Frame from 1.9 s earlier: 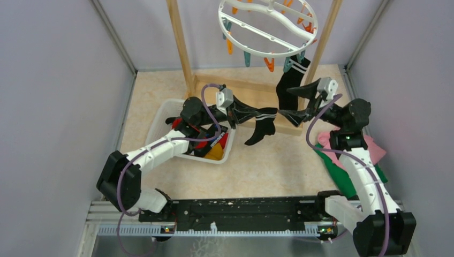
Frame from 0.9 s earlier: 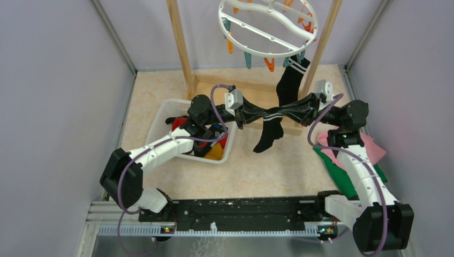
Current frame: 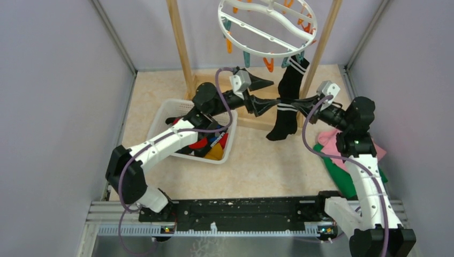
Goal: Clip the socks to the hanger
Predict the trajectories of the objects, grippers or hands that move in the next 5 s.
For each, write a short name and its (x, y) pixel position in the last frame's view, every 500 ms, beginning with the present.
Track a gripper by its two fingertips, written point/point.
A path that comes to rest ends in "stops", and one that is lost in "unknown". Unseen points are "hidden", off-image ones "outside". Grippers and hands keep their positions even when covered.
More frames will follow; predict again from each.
black sock with white stripes: (284, 121) (287, 118) (290, 114) (292, 113) (292, 111) (292, 112) (292, 113) (292, 113) (291, 112) (291, 106) (286, 99)
robot's left gripper: (274, 84)/(280, 100) (278, 74)/(289, 89) (279, 63)/(291, 78) (281, 54)/(293, 68) (282, 51)/(294, 63) (284, 51)/(292, 61) (287, 54)/(295, 63) (290, 54)/(296, 60) (291, 54)/(295, 58) stops
robot's right gripper: (292, 101)/(293, 101) (300, 96)/(300, 95) (301, 93)/(302, 93) (303, 93)/(303, 93) (303, 93)/(303, 93) (303, 93)/(304, 92) (303, 93)/(304, 93) (303, 94)/(304, 93) (304, 93)/(305, 93) (303, 89)/(304, 88) (297, 77)/(297, 77)

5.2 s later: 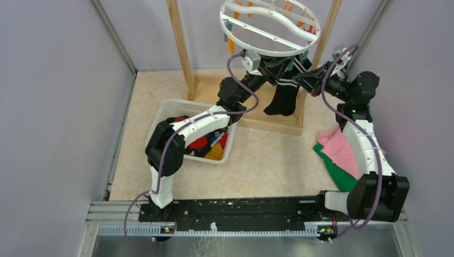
black sock with white stripes: (283, 96) (280, 94) (284, 91) (286, 92) (285, 93) (284, 93) (284, 93) (282, 90) (272, 85) (272, 89) (270, 89)
black sock with white stripes: (294, 84) (296, 85) (296, 85) (298, 85) (296, 86) (296, 85) (296, 86) (294, 87) (286, 91) stops
robot's left gripper: (291, 54)/(293, 56) (291, 54)/(292, 56) (291, 54)/(292, 55) (291, 54)/(292, 55) (290, 54)/(291, 55) (290, 54)/(291, 55) (290, 54)/(291, 56) (284, 52)/(295, 64) (265, 66)/(279, 80) (230, 98)/(246, 109) (213, 120)/(230, 127)
robot's right gripper: (293, 76)/(293, 76) (292, 72)/(292, 72) (293, 69)/(294, 69) (295, 68)/(295, 68) (293, 73)/(293, 72) (294, 70)/(294, 70) (294, 69)/(294, 69) (294, 69)/(294, 69) (295, 78)/(300, 72) (294, 106)/(306, 92) (291, 120)/(303, 108)

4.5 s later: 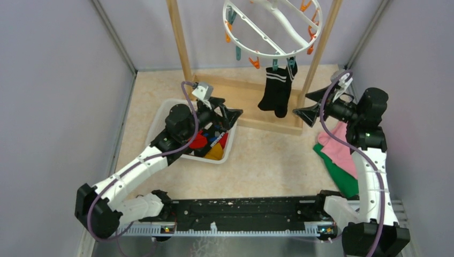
black sock with white stripes: (272, 89) (270, 89) (267, 89) (257, 87) stops
black sock with white stripes: (285, 89) (283, 92) (280, 94) (275, 94) (276, 96) (276, 96) (274, 92) stops
red Santa sock: hidden hidden hidden (185, 129) (185, 129) (185, 129) (185, 129) (186, 129) (190, 127) (193, 126) (202, 124)
robot's left gripper: (226, 100)/(242, 110) (212, 121)/(229, 128) (198, 134)/(217, 136) (188, 119)/(190, 119) (172, 135)/(177, 127) (172, 138)/(175, 127) (169, 145)/(172, 135) (168, 140)/(171, 131) (167, 125)/(167, 125) (182, 115)/(182, 115) (197, 114)/(197, 114)
robot's right gripper: (294, 109)/(306, 95) (290, 119)/(303, 108) (287, 125)/(300, 111) (286, 127)/(299, 113) (286, 126)/(299, 112) (285, 128)/(296, 115) (282, 125)/(293, 112) (283, 125)/(294, 111) (283, 127)/(294, 114) (283, 132)/(293, 116) (277, 141)/(283, 121)

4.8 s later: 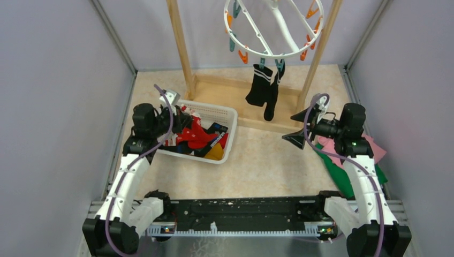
red Santa sock: (196, 125) (214, 123) (232, 122) (247, 121) (249, 125) (247, 134) (245, 145) (249, 145) (251, 144) (253, 146) (261, 146)
robot's left gripper: (192, 117)/(192, 117) (229, 123)/(229, 123) (251, 123)/(251, 123) (246, 113)/(246, 113) (246, 111)/(246, 111) (243, 125)/(243, 125) (244, 135)/(244, 135) (247, 139)/(247, 139) (249, 138)/(249, 138) (250, 135)/(249, 138) (242, 120)/(244, 143)
robot's right gripper: (282, 136)/(290, 118) (263, 144)/(265, 122) (256, 137)/(259, 117) (257, 142)/(260, 121) (249, 144)/(251, 124) (248, 147)/(245, 124) (252, 150)/(246, 126) (256, 151)/(249, 126) (255, 144)/(251, 125) (253, 132)/(253, 131) (260, 131)/(260, 130)

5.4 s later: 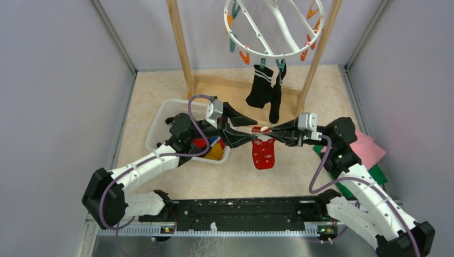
red Santa sock: (263, 148) (263, 145) (256, 146) (250, 150) (249, 147) (249, 146) (248, 144) (248, 140) (251, 131) (255, 131) (248, 119)
robot's left gripper: (257, 123)/(258, 137) (260, 125)/(259, 133) (259, 133)/(259, 133) (258, 135)/(258, 135) (255, 137)/(255, 137) (244, 130)/(247, 145) (247, 123)/(250, 135) (250, 131)/(250, 131) (218, 94)/(231, 104) (210, 85)/(224, 89) (212, 81)/(221, 79)
robot's right gripper: (261, 131)/(261, 129) (261, 128)/(261, 127) (261, 146)/(265, 121) (258, 152)/(257, 130) (258, 136)/(258, 135) (259, 131)/(259, 130) (259, 128)/(259, 127) (259, 126)/(260, 126) (261, 116)/(261, 115) (259, 113)/(260, 113) (251, 104)/(251, 104)

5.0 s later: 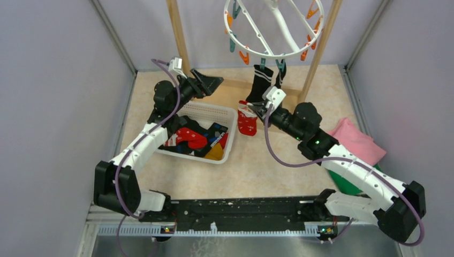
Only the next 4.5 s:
red Santa sock: (248, 119) (248, 112) (248, 107) (245, 112) (245, 121) (244, 125) (242, 129) (241, 131) stops
robot's left gripper: (212, 80)/(222, 78) (223, 70)/(231, 71) (231, 58)/(240, 60) (220, 76)/(229, 87) (240, 98)/(238, 111) (248, 112)/(248, 112) (247, 113)/(247, 113) (246, 115)/(246, 115) (249, 118)/(249, 118) (249, 117)/(249, 117)
robot's right gripper: (250, 104)/(250, 104) (254, 92)/(255, 91) (254, 90)/(254, 89) (247, 99)/(248, 99) (247, 108)/(247, 108) (250, 110)/(250, 110) (249, 138)/(250, 122) (259, 124)/(261, 111) (256, 125)/(256, 115) (259, 122)/(258, 109)

